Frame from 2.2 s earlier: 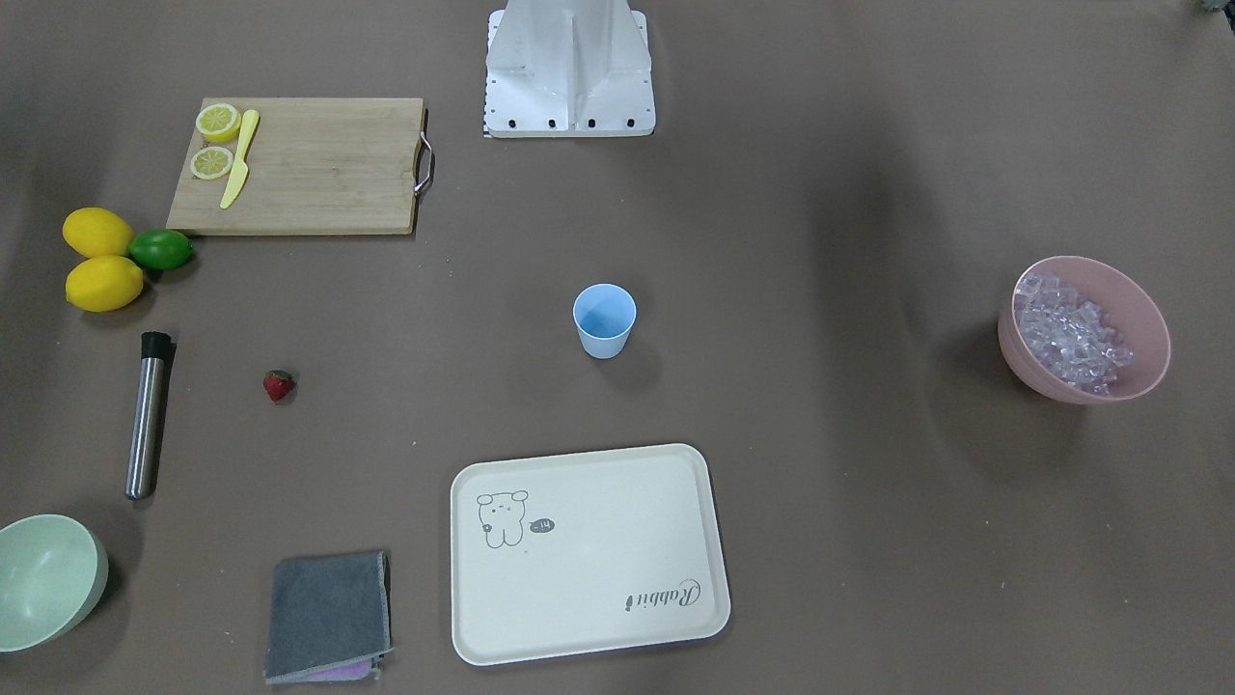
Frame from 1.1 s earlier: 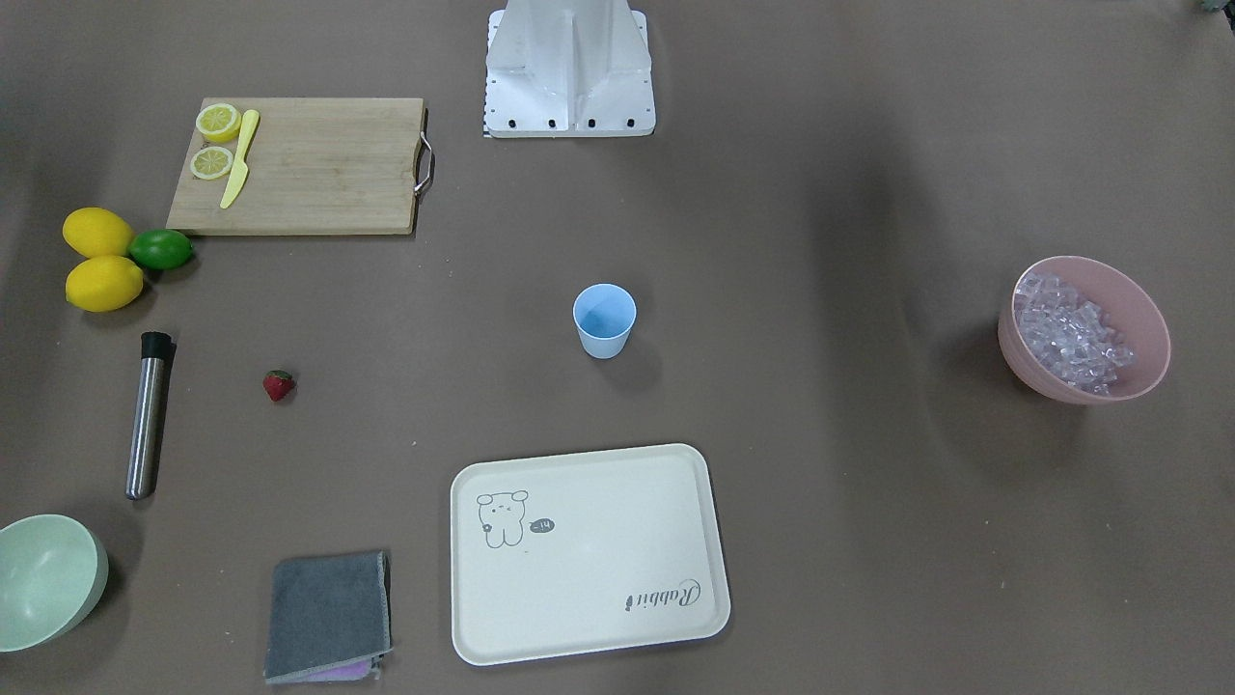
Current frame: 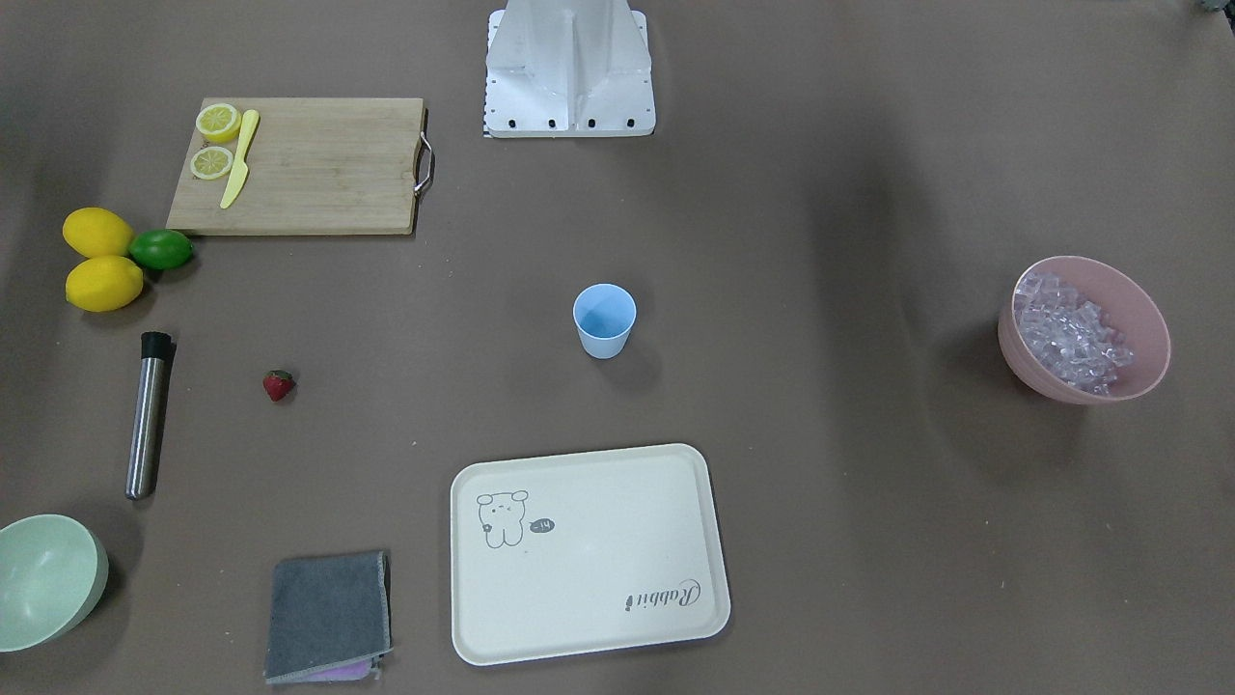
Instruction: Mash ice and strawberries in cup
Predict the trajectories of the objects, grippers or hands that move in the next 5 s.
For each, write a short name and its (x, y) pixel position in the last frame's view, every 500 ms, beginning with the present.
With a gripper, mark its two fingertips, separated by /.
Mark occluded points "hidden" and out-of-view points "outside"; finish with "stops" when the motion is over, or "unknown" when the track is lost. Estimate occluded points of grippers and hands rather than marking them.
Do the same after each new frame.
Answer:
robot's left gripper: outside outside outside outside outside outside outside outside (1199, 301)/(1135, 292) (1168, 326)/(1105, 316) (1149, 338)/(1087, 329)

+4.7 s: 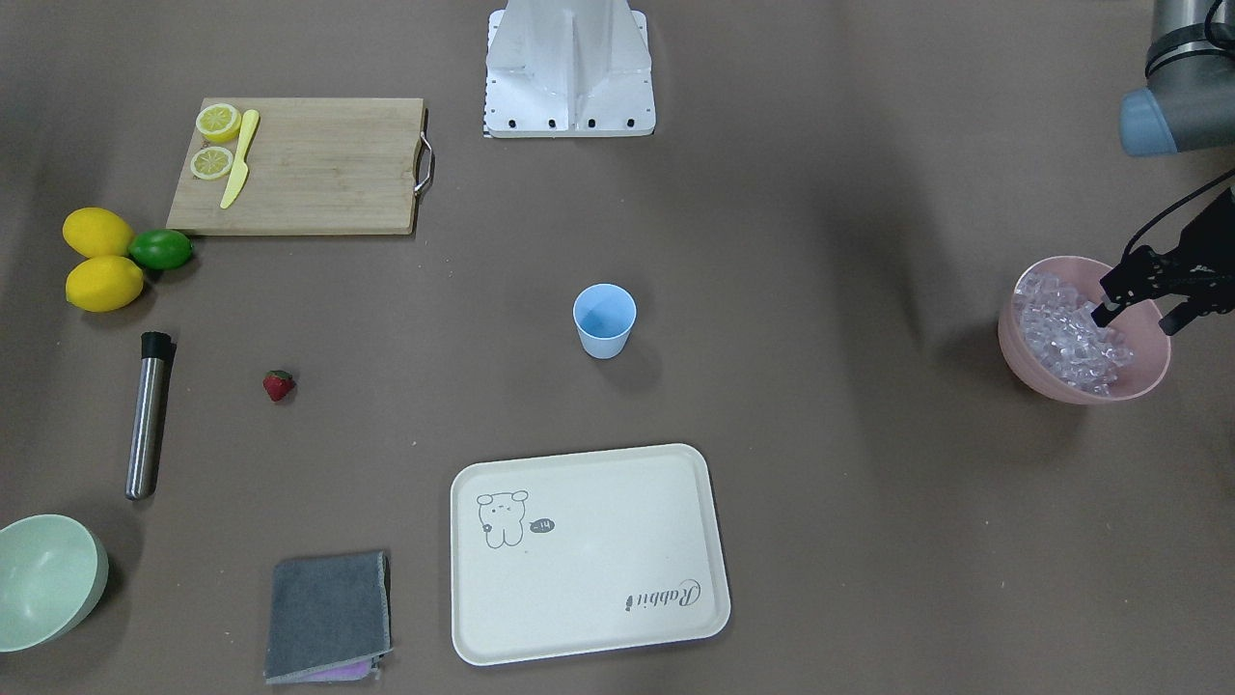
clear ice cube: (1081, 346) (1081, 346) (1081, 346) (1081, 346) (1081, 346) (1079, 347) (1092, 345) (1124, 339) (1045, 335) (926, 331) (808, 317)
robot's left gripper: (1161, 331)/(1097, 323) (1141, 343)/(1079, 334) (1132, 345)/(1072, 335) (1115, 344)/(1056, 333) (1108, 349)/(1050, 339) (1085, 351)/(1056, 346) (1085, 347)/(1056, 340) (1131, 341)/(1101, 334) (1122, 337)/(1092, 328) (930, 332)/(902, 325) (743, 303)/(710, 298)

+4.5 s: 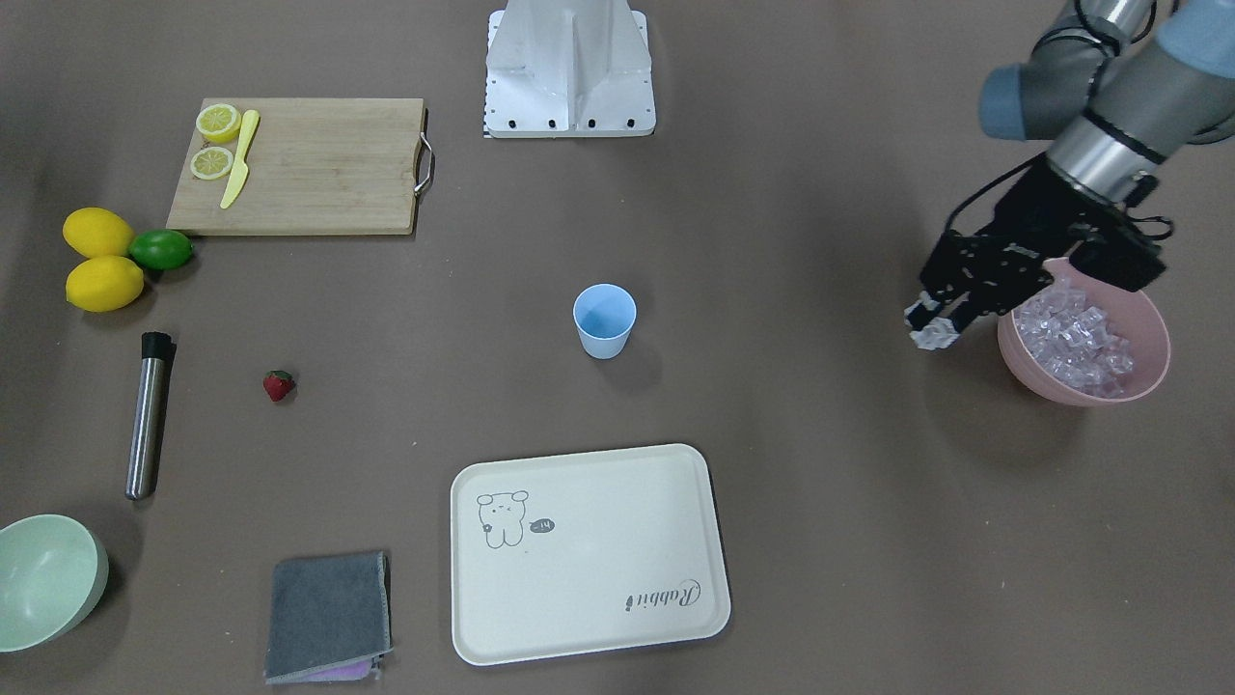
clear ice cube: (934, 332) (816, 317) (698, 303) (629, 294) (613, 292) (604, 315) stops
robot's left gripper: (943, 333)/(916, 325) (753, 305)/(720, 300) (674, 301)/(640, 295) (632, 294)/(600, 288) (626, 294)/(593, 288) (641, 288)/(575, 277) (665, 291)/(595, 279) (785, 308)/(710, 294) (1011, 324)/(931, 306) (1165, 298)/(1085, 285) (1177, 312)/(1107, 302)

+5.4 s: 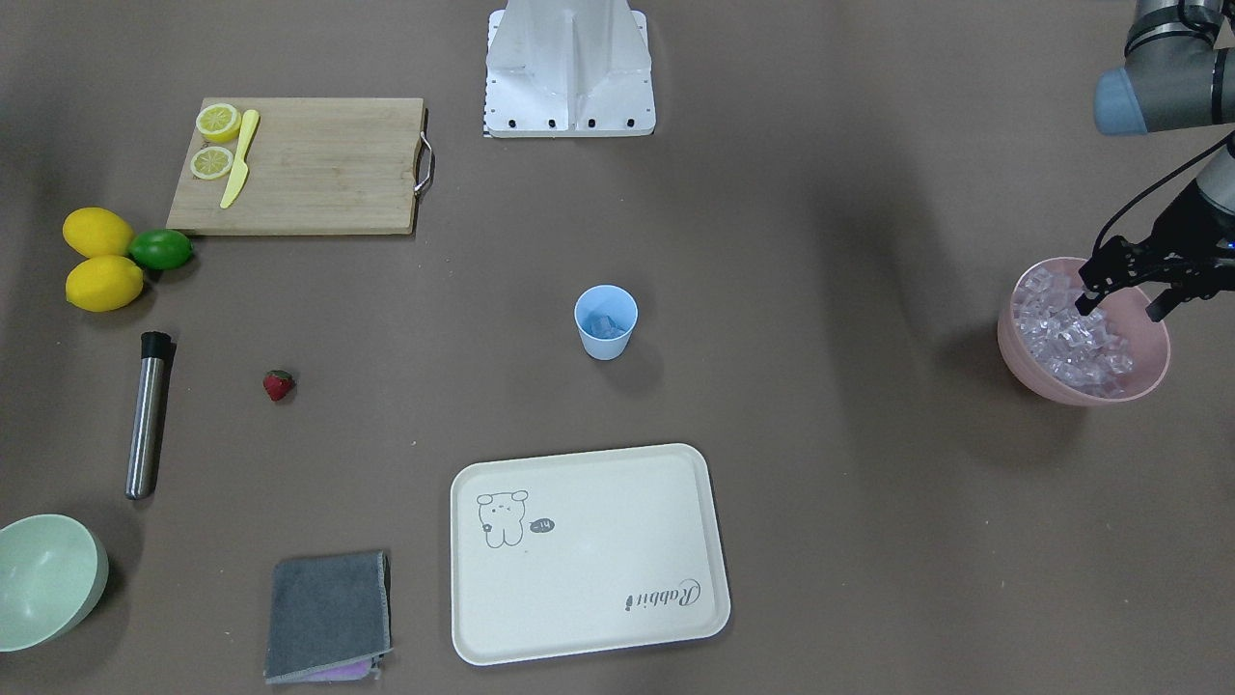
clear ice cube: (1088, 317) (1088, 317) (1088, 317) (1088, 317) (1088, 317) (1088, 317) (1088, 317) (1088, 318) (1088, 318) (1119, 319) (1122, 324)
robot's left gripper: (1150, 317)/(1083, 311) (1133, 316)/(1068, 310) (1124, 320)/(1065, 315) (1122, 322)/(1065, 317) (1121, 320)/(1066, 315) (1116, 316)/(1070, 313) (1107, 318)/(1073, 315) (1106, 319)/(1072, 317) (1098, 319)/(1077, 317) (1109, 316)/(1088, 314) (1160, 321)/(1137, 319)

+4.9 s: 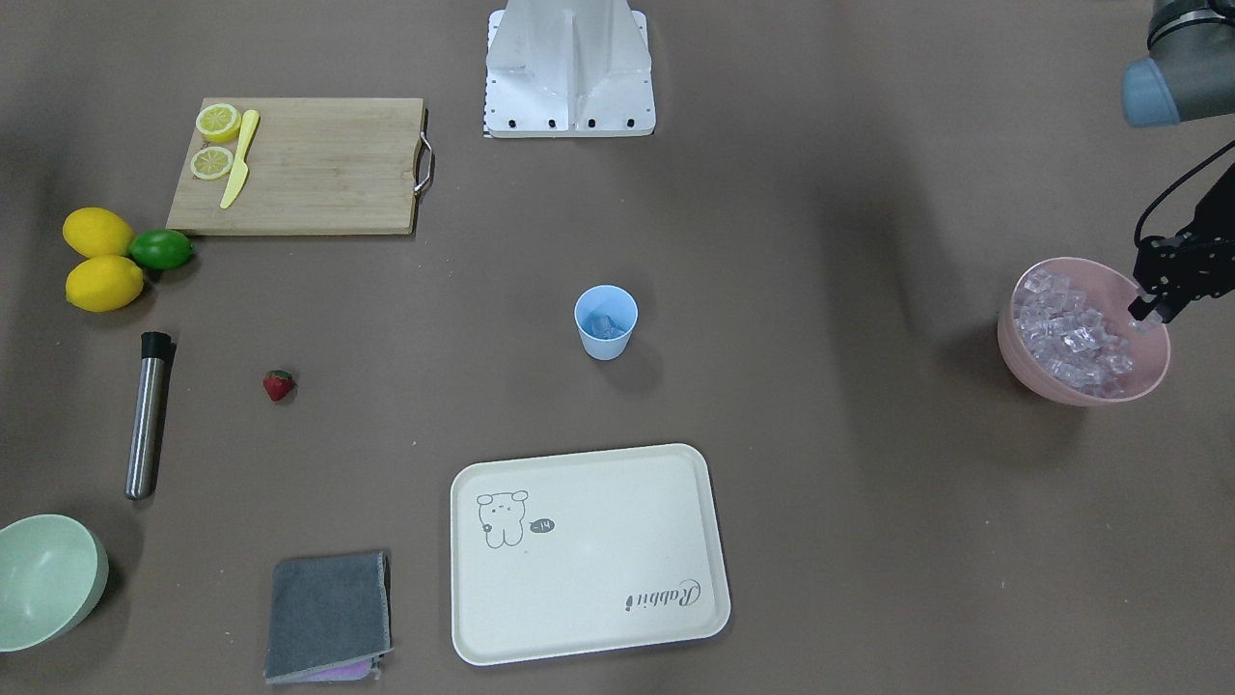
clear ice cube: (1146, 319) (1039, 341) (830, 334) (674, 312) (624, 308) (619, 315) stops
robot's left gripper: (1155, 319)/(1133, 317) (1072, 342)/(1051, 338) (837, 335)/(817, 329) (663, 302)/(641, 296) (637, 304)/(616, 299) (624, 303)/(600, 297) (643, 311)/(577, 296) (717, 334)/(643, 322) (874, 370)/(794, 362) (1111, 410)/(1027, 411) outside/(1151, 417)
robot's right gripper: outside outside outside outside outside outside outside outside outside (141, 349)/(56, 393) (240, 362)/(165, 400)

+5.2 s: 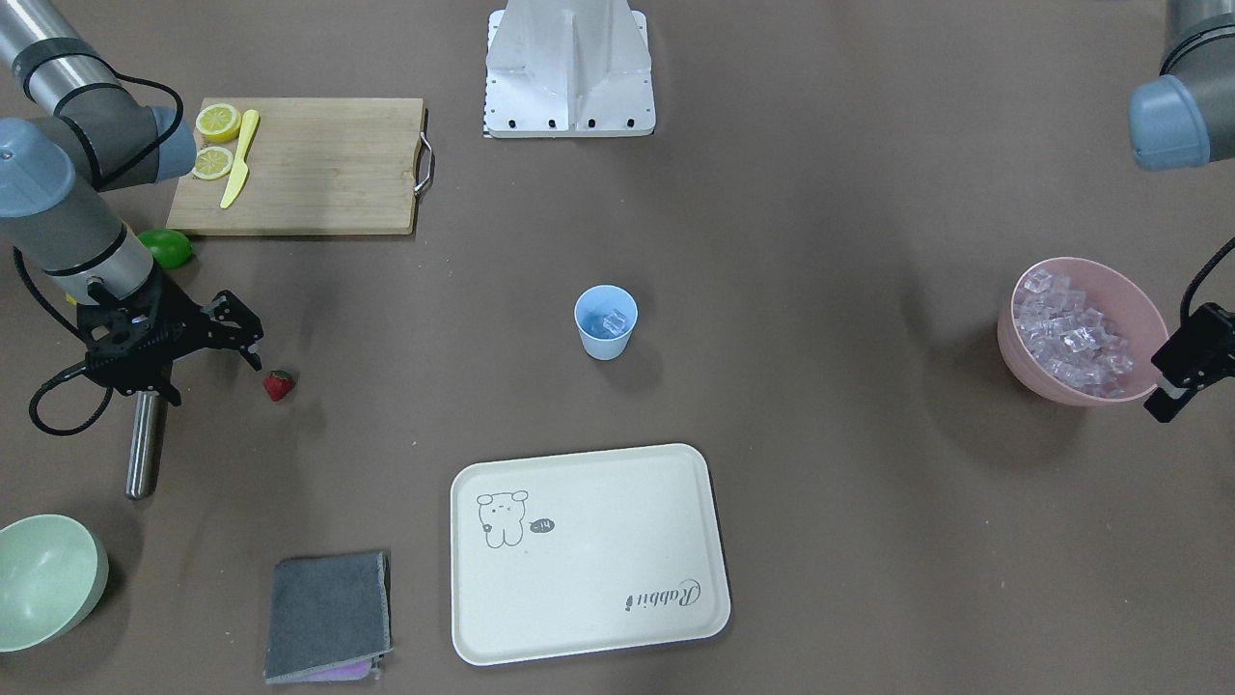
red strawberry: (278, 384) (278, 384) (278, 384) (279, 386) (285, 398) (387, 373) (513, 341) (555, 321) (583, 303) (601, 295) (600, 303)
robot's right gripper: (258, 368)/(184, 402) (289, 363)/(220, 393) (306, 358)/(242, 387) (302, 378)/(272, 392) (299, 392)/(274, 403) (407, 385)/(381, 397) (536, 336)/(511, 349) (586, 303)/(563, 315) (609, 284)/(586, 296) (621, 290)/(598, 302) (625, 295)/(592, 312)

